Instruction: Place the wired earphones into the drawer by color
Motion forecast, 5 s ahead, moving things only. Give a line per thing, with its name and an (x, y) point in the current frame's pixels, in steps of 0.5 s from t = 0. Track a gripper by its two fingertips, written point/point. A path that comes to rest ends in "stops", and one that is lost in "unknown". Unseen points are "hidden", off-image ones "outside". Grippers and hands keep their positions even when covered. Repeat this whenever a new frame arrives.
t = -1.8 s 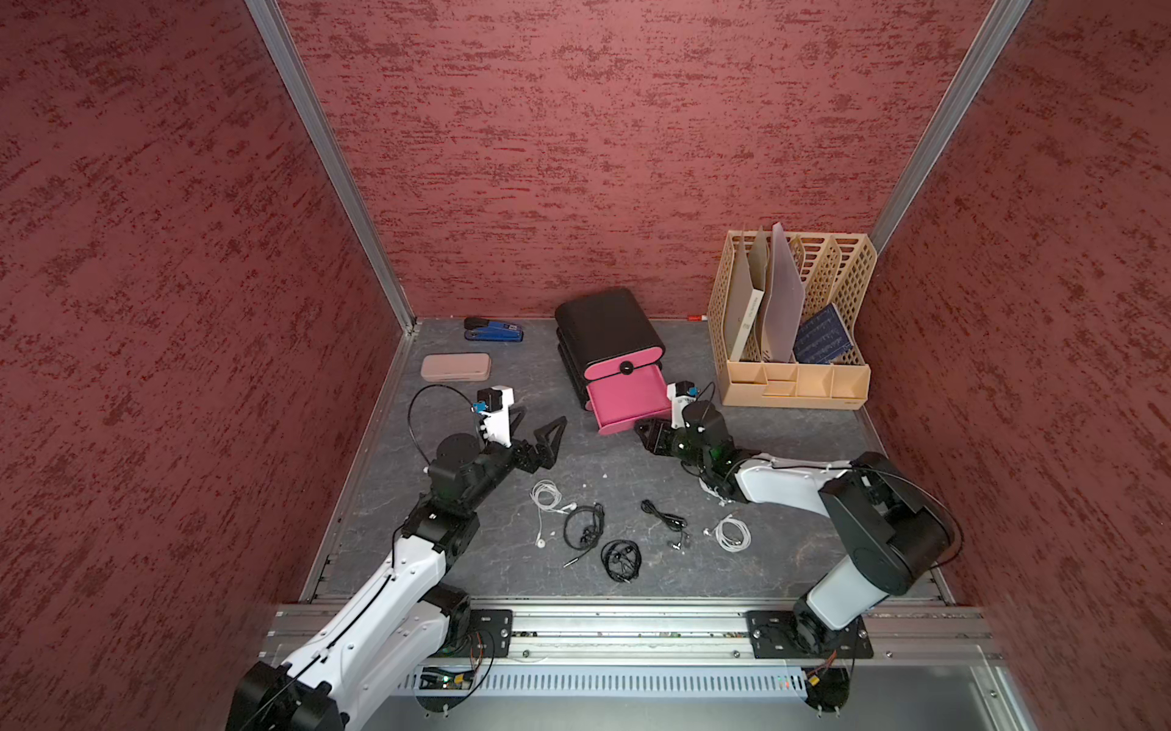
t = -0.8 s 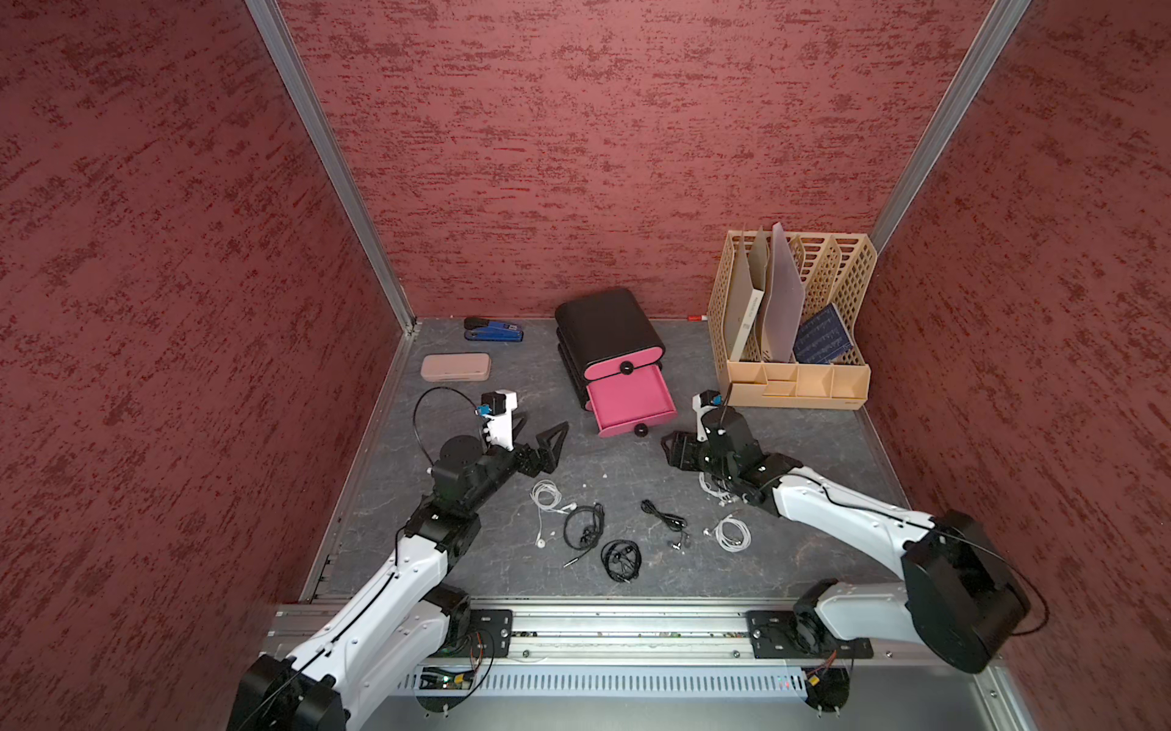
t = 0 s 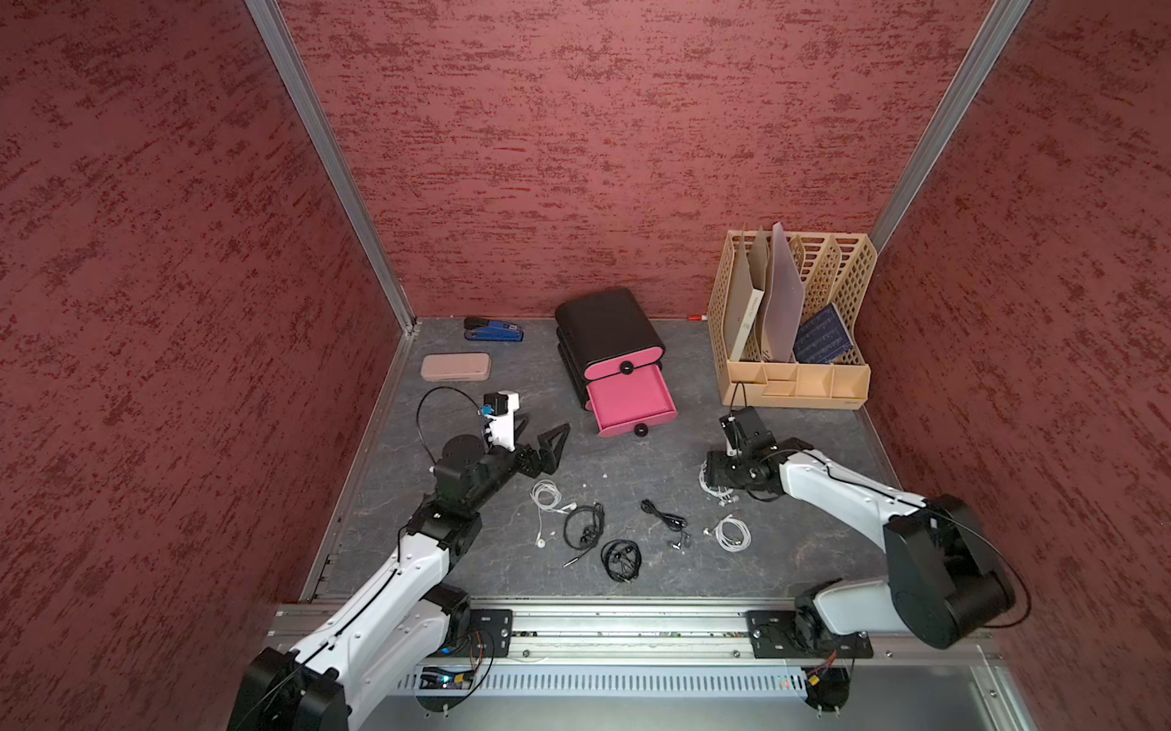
white coiled earphones: (717, 486) (714, 484) (712, 482) (707, 480) (708, 462) (688, 431) (651, 397) (619, 391) (616, 396) (617, 402) (618, 408)
robot's right gripper: (708, 472)/(737, 474) (711, 478)/(736, 481) (718, 478)/(729, 479) (720, 479)/(723, 480) (724, 466)/(726, 467) (714, 431)/(716, 431) (665, 397)/(667, 397) (631, 388)/(633, 388) (628, 393)/(630, 392) (625, 398)/(633, 397) (626, 399)/(645, 397)

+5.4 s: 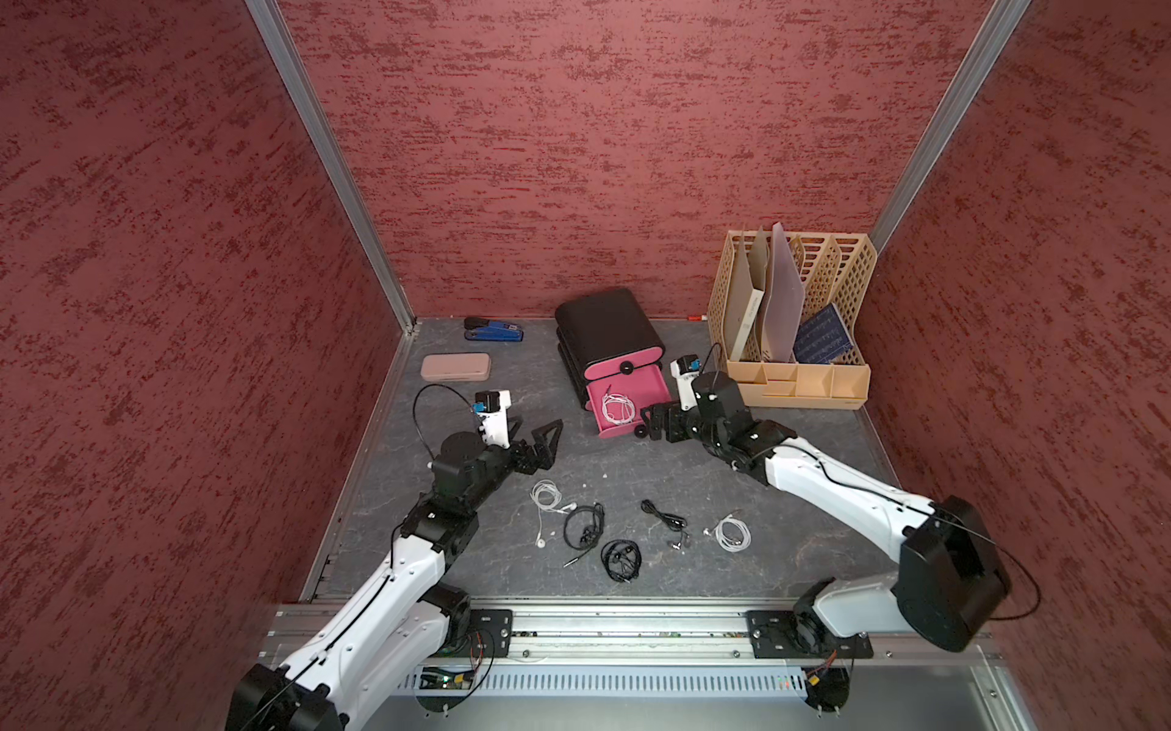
white coiled earphones: (549, 504) (549, 504) (549, 504) (549, 504) (549, 504) (549, 504) (550, 503) (552, 490) (564, 453) (591, 410) (621, 381)
robot's left gripper: (522, 418)/(561, 423) (517, 455)/(557, 449) (512, 493)/(556, 487) (513, 501)/(553, 496) (520, 497)/(544, 492) (528, 499)/(540, 497) (536, 496)/(537, 496) (535, 486)/(537, 486) (546, 450)/(547, 449) (579, 400)/(580, 400) (609, 374)/(610, 374)
robot's right gripper: (642, 412)/(681, 404) (681, 440)/(725, 431) (686, 435)/(730, 427) (686, 435)/(730, 427) (686, 436)/(731, 428) (686, 436)/(731, 427) (686, 436)/(731, 427) (687, 435)/(731, 427) (687, 436)/(732, 428) (691, 436)/(737, 429) (699, 433)/(746, 427)

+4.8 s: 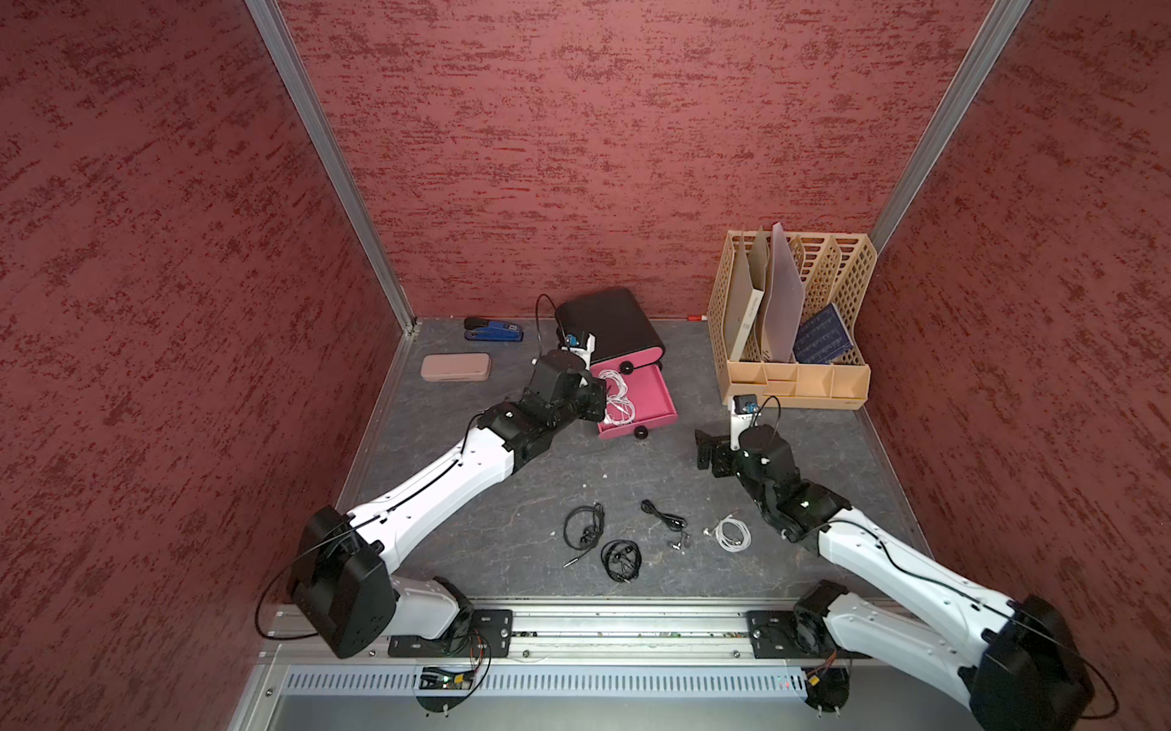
white coiled earphones: (611, 389) (627, 383) (635, 389) (642, 393) stops
robot's left gripper: (599, 382)/(600, 383) (632, 362)/(633, 363) (644, 371)/(645, 371) (641, 382)/(642, 382) (629, 384)/(649, 388) (606, 384)/(648, 392) (574, 423)/(615, 443) (563, 450)/(599, 482) stops
robot's right gripper: (696, 433)/(742, 427) (703, 432)/(750, 427) (705, 430)/(752, 426) (705, 429)/(752, 426) (705, 431)/(752, 427) (705, 431)/(752, 427) (698, 434)/(744, 428) (694, 463)/(738, 462) (708, 507)/(743, 512) (709, 526)/(732, 530) (708, 524)/(722, 527)

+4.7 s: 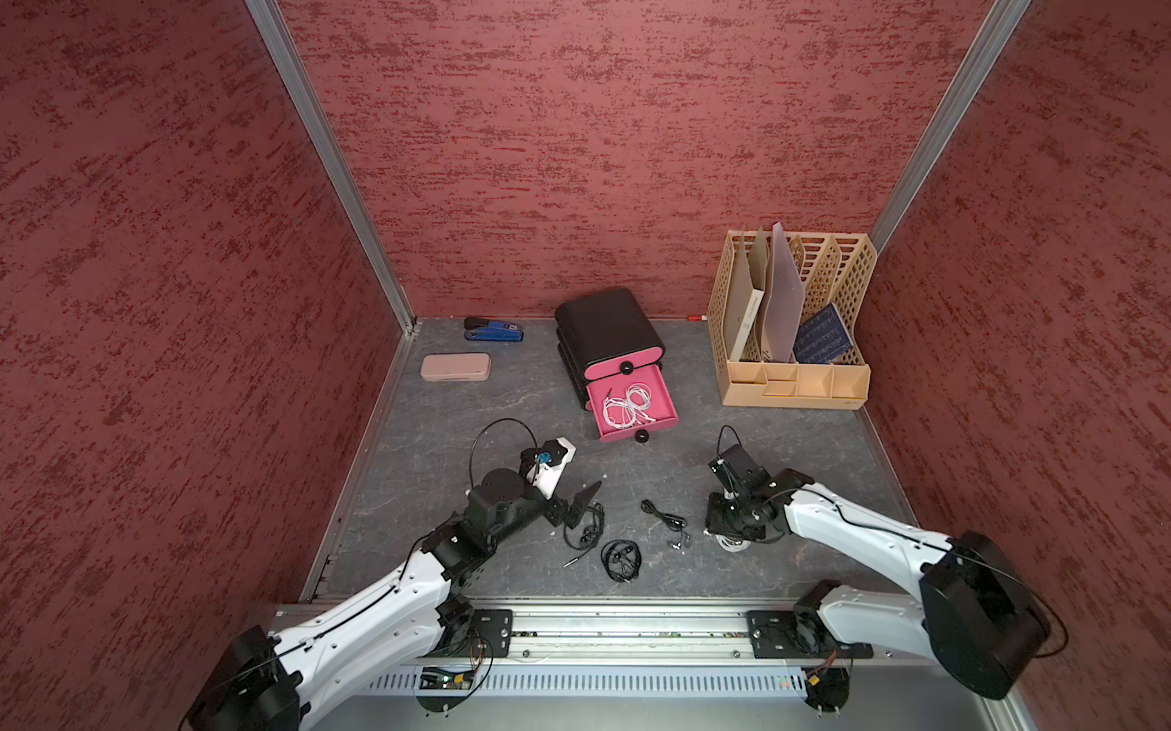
white coiled earphones: (730, 534) (725, 530) (722, 513) (720, 494) (700, 454) (665, 411) (645, 401) (642, 412) (639, 422) stops
robot's right gripper: (706, 524)/(725, 527) (710, 523)/(717, 525) (711, 522)/(715, 523) (716, 496)/(719, 496) (693, 445)/(696, 445) (658, 403)/(660, 402) (634, 392)/(636, 392) (628, 396)/(641, 395) (630, 396)/(653, 394) (644, 438)/(667, 436) (644, 452)/(664, 449)

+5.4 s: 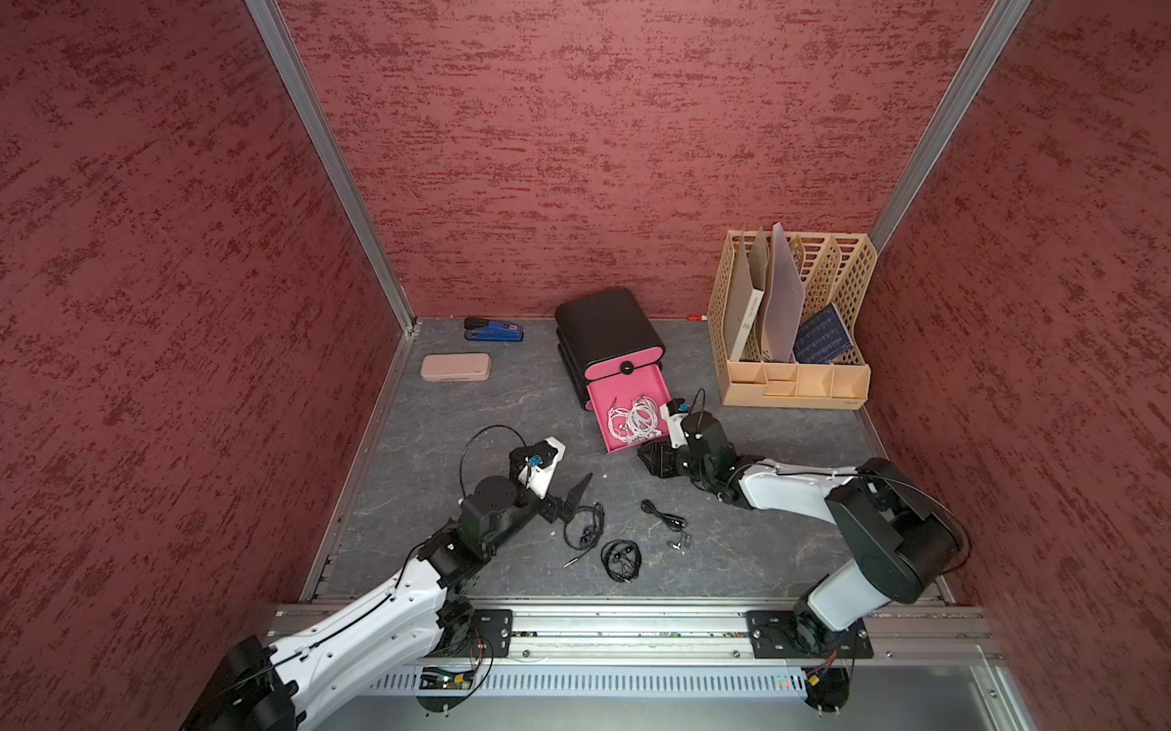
pink drawer with black knob: (635, 411) (635, 411) (636, 410) (638, 408) (635, 405) (630, 400) (625, 396) (618, 391) (620, 391) (628, 406) (637, 413)
white coiled earphones: (624, 422) (624, 422) (625, 422) (627, 421) (625, 416) (620, 409) (616, 402) (609, 397) (613, 398) (620, 413) (628, 420)
white coiled earphones: (642, 411) (642, 411) (643, 410) (645, 408) (643, 404) (639, 398) (634, 392) (628, 389) (631, 389) (639, 402) (646, 409)
white coiled earphones: (639, 424) (639, 424) (640, 423) (641, 420) (639, 414) (635, 407) (630, 400) (624, 397) (626, 397) (633, 411) (642, 418)
robot's left gripper: (551, 445)/(590, 475) (550, 445)/(590, 474) (550, 445)/(590, 474) (550, 445)/(590, 474) (550, 444)/(589, 474) (549, 444)/(589, 474) (549, 444)/(589, 473) (549, 443)/(589, 472) (547, 443)/(587, 473) (542, 441)/(584, 468) (546, 411)/(591, 430)
robot's right gripper: (638, 452)/(656, 450) (639, 451)/(652, 450) (642, 451)/(653, 449) (647, 446)/(658, 445) (646, 436)/(657, 435) (640, 428)/(651, 427) (634, 422)/(646, 421) (627, 421)/(639, 421) (633, 420)/(645, 420) (641, 436)/(653, 435) (650, 444)/(662, 442)

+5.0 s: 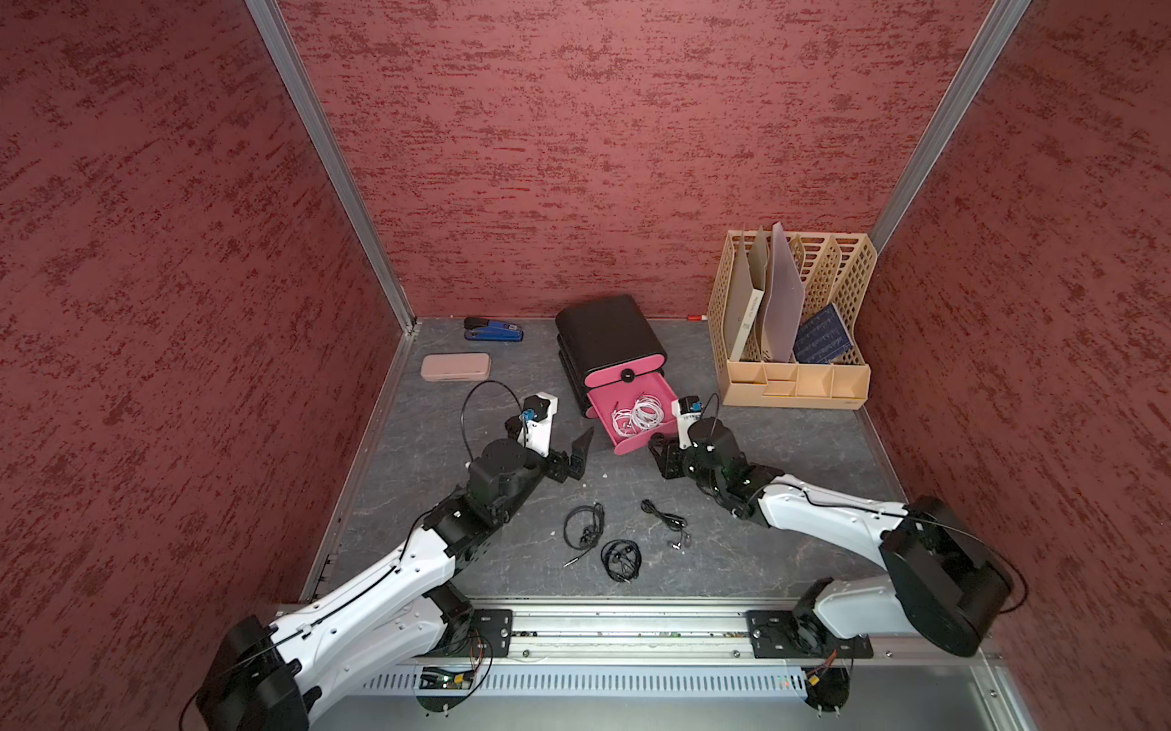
robot's left gripper: (546, 411)/(591, 430) (537, 382)/(580, 387) (545, 361)/(585, 361) (547, 367)/(586, 364) (546, 365)/(585, 362) (546, 369)/(585, 366) (541, 358)/(582, 355) (549, 347)/(589, 345) (555, 354)/(594, 354) stops
robot's right gripper: (650, 444)/(662, 442) (648, 446)/(660, 444) (646, 446)/(657, 444) (645, 446)/(656, 444) (634, 443)/(645, 441) (625, 439)/(636, 438) (634, 436)/(646, 433) (643, 442)/(654, 438) (645, 449)/(657, 444) (649, 455)/(660, 450) (644, 460)/(665, 452)

